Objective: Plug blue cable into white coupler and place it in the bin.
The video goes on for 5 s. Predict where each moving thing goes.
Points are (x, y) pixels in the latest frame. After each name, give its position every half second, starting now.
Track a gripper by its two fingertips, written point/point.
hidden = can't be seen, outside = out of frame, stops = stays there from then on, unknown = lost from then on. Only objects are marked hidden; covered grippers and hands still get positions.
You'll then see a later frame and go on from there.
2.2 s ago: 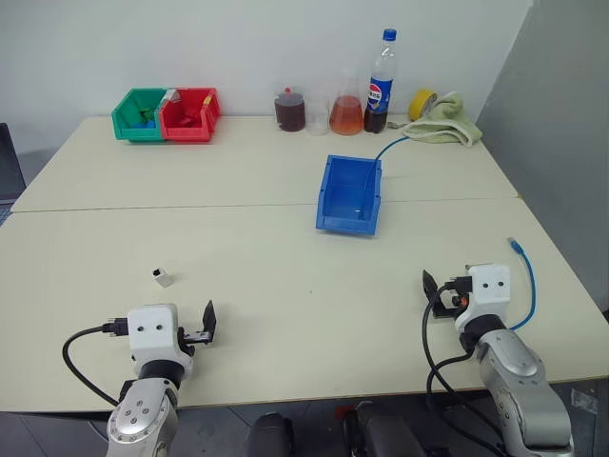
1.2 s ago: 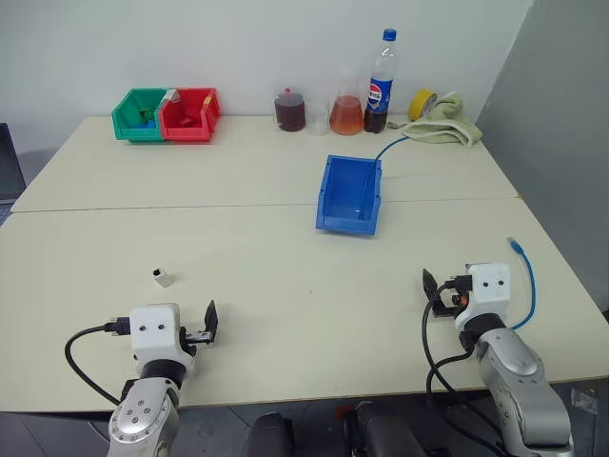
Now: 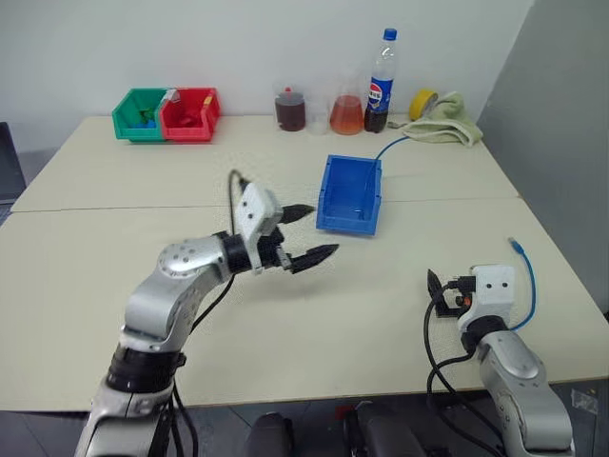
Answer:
blue ethernet cable: (531, 286) (531, 286) (531, 286) (531, 286) (531, 286) (531, 287) (468, 287) (390, 286) (324, 280) stops
left gripper: (316, 208)/(340, 245) (358, 222)/(368, 268) (372, 234)/(375, 282) (371, 238)/(374, 285) (370, 237)/(373, 284) (366, 239)/(368, 284) (311, 271)/(329, 307) (245, 311)/(280, 335) (190, 341)/(240, 355) (200, 333)/(248, 349) (208, 310)/(250, 331)
right gripper: (428, 268)/(472, 267) (479, 253)/(520, 246) (511, 244)/(542, 236) (507, 254)/(527, 250) (510, 256)/(516, 253) (511, 258)/(514, 255) (441, 265)/(443, 262) (354, 273)/(355, 270) (281, 275)/(282, 271) (278, 284)/(279, 275) (294, 285)/(295, 266)

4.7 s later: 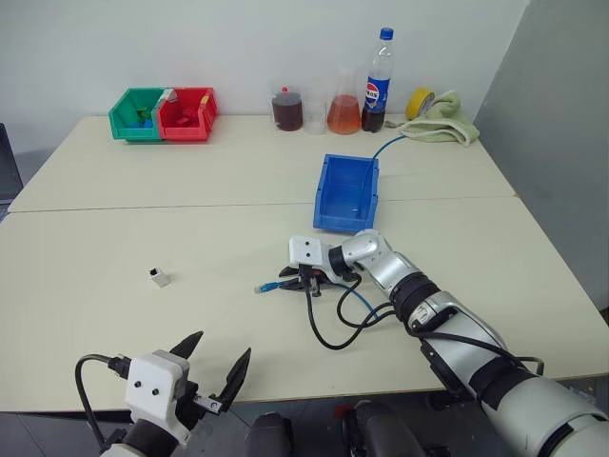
blue ethernet cable: (322, 283) (322, 283) (322, 283) (322, 283) (322, 283) (322, 283) (323, 284) (328, 269) (341, 228) (348, 190) (371, 162)
left gripper: (204, 330)/(251, 347) (211, 296)/(249, 321) (219, 261)/(246, 295) (252, 266)/(260, 300) (263, 271)/(266, 306) (268, 274)/(271, 305) (266, 281)/(268, 297) (270, 279)/(272, 285) (288, 260)/(289, 265) (298, 243)/(300, 246) (308, 230)/(311, 233)
right gripper: (277, 288)/(278, 276) (305, 284)/(306, 259) (333, 280)/(335, 243) (327, 295)/(335, 253) (328, 299)/(338, 256) (341, 300)/(351, 258) (348, 299)/(357, 257) (345, 293)/(355, 254) (339, 288)/(351, 252) (336, 269)/(346, 245) (340, 230)/(336, 225)

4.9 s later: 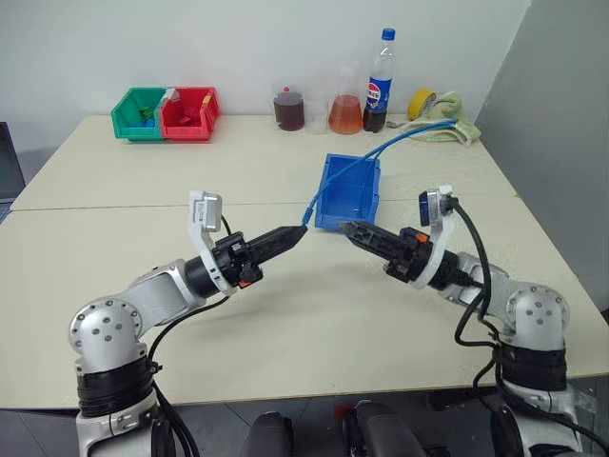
blue ethernet cable: (367, 157) (385, 181) (391, 175) (390, 174) (390, 172) (389, 171) (386, 165) (384, 162) (386, 161) (390, 155) (389, 152)
left gripper: (305, 227)/(308, 229) (318, 244)/(320, 247) (322, 248)/(324, 251) (321, 250)/(323, 253) (321, 251)/(323, 254) (321, 252)/(323, 255) (323, 253)/(325, 256) (325, 253)/(327, 256) (321, 253)/(326, 257) (286, 263)/(299, 275) (175, 274)/(207, 291)
right gripper: (344, 229)/(338, 224) (324, 233)/(329, 229) (327, 237)/(332, 232) (327, 239)/(332, 234) (326, 241)/(331, 235) (325, 243)/(331, 236) (319, 243)/(323, 238) (315, 244)/(317, 240) (316, 239)/(319, 236) (319, 229)/(322, 227) (316, 225)/(319, 222)

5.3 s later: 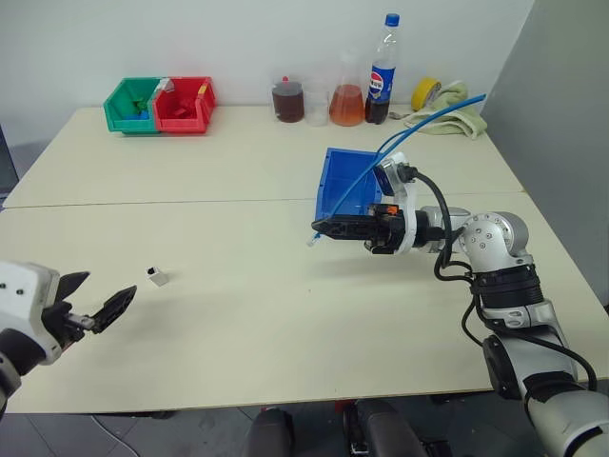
blue ethernet cable: (385, 153) (383, 155) (383, 154) (383, 154) (383, 154) (383, 155) (385, 153) (382, 155) (362, 183) (348, 214) (336, 232)
white coupler: (157, 276) (157, 276) (156, 276) (156, 274) (155, 273) (154, 271) (194, 269) (271, 279) (300, 289) (299, 291) (295, 295)
left gripper: (90, 272)/(137, 286) (133, 270)/(167, 287) (147, 267)/(174, 291) (152, 265)/(175, 291) (150, 267)/(169, 286) (148, 269)/(164, 281) (189, 265)/(202, 278) (270, 272)/(277, 289) (299, 282)/(304, 300) (298, 283)/(302, 301) (293, 287)/(298, 305)
right gripper: (311, 226)/(314, 223) (309, 227)/(312, 224) (310, 227)/(313, 224) (310, 228)/(313, 225) (311, 228)/(314, 226) (311, 229)/(314, 226) (312, 226)/(315, 223) (308, 226)/(311, 222) (297, 249)/(298, 242) (295, 265)/(296, 257) (292, 278)/(293, 270)

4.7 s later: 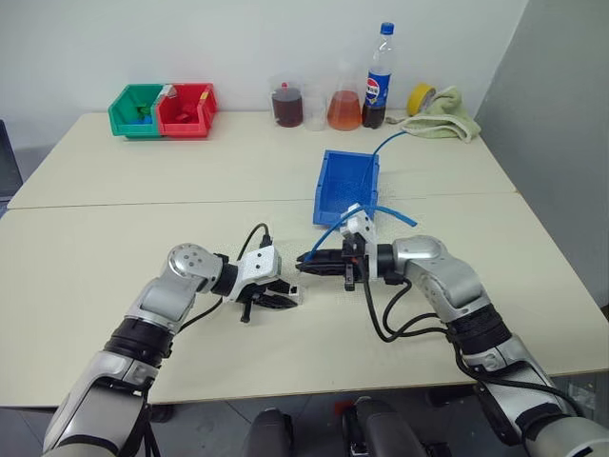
blue ethernet cable: (344, 219) (331, 241) (326, 244) (320, 246) (319, 251) (321, 257) (318, 260) (313, 262) (310, 260) (313, 251) (331, 213)
white coupler: (295, 294) (295, 295) (294, 295) (293, 295) (292, 296) (292, 296) (292, 296) (291, 296) (290, 296) (293, 296) (305, 270)
left gripper: (293, 287)/(298, 305) (293, 287)/(298, 305) (292, 287)/(297, 305) (291, 287)/(296, 305) (291, 287)/(296, 305) (291, 287)/(295, 305) (290, 287)/(295, 305) (290, 287)/(295, 305) (293, 282)/(297, 307) (272, 273)/(280, 307) (252, 269)/(274, 300)
right gripper: (295, 267)/(296, 259) (290, 286)/(291, 277) (288, 286)/(288, 278) (285, 286)/(286, 279) (284, 288)/(284, 279) (283, 288)/(284, 280) (282, 289)/(283, 281) (279, 290)/(280, 282) (278, 289)/(279, 282) (283, 285)/(284, 277) (299, 254)/(301, 249)

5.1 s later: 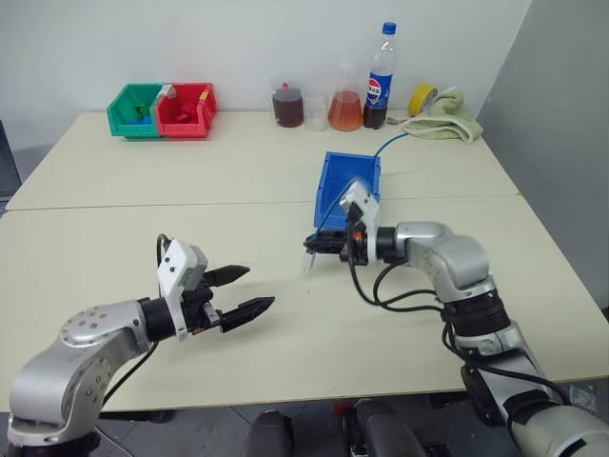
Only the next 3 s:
blue ethernet cable: (336, 202) (365, 150) (367, 150) (369, 150) (372, 146) (376, 149) (377, 155)
white coupler: (308, 262) (342, 208) (346, 209) (351, 210) (350, 210) (353, 210) (356, 210)
left gripper: (251, 269)/(276, 298) (261, 261)/(293, 281) (258, 258)/(292, 278) (256, 255)/(290, 274) (261, 255)/(293, 273) (261, 256)/(294, 273) (244, 254)/(281, 269)
right gripper: (304, 245)/(305, 240) (339, 191)/(342, 188) (338, 190)/(341, 187) (338, 189)/(341, 186) (344, 159)/(364, 152) (345, 144)/(375, 137) (349, 149)/(380, 141)

